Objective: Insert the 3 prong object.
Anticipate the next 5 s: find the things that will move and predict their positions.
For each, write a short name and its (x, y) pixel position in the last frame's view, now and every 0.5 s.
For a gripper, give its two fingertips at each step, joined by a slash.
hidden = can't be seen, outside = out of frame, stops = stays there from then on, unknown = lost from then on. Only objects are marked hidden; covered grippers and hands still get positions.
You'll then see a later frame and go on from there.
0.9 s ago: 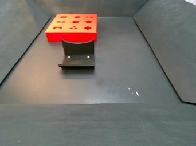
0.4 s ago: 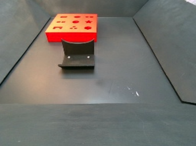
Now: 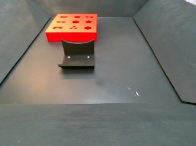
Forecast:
brown three-prong peg: hidden (90, 2) (82, 2) (77, 3) (71, 4) (71, 7) (69, 9) (66, 9) (66, 10) (68, 13) (72, 13)
robot gripper: outside outside outside outside outside (65, 5)/(77, 5) (63, 8)/(75, 7) (60, 7)/(72, 7) (60, 9)/(72, 9) (61, 13)/(73, 12) (66, 13)/(77, 12)

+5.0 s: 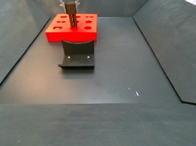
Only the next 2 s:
brown three-prong peg: (72, 13) (71, 14) (71, 15) (72, 18) (73, 21)
robot gripper: (66, 13)/(77, 12) (65, 14)/(76, 14) (65, 16)/(76, 15) (66, 19)/(77, 19) (68, 24)/(79, 23)

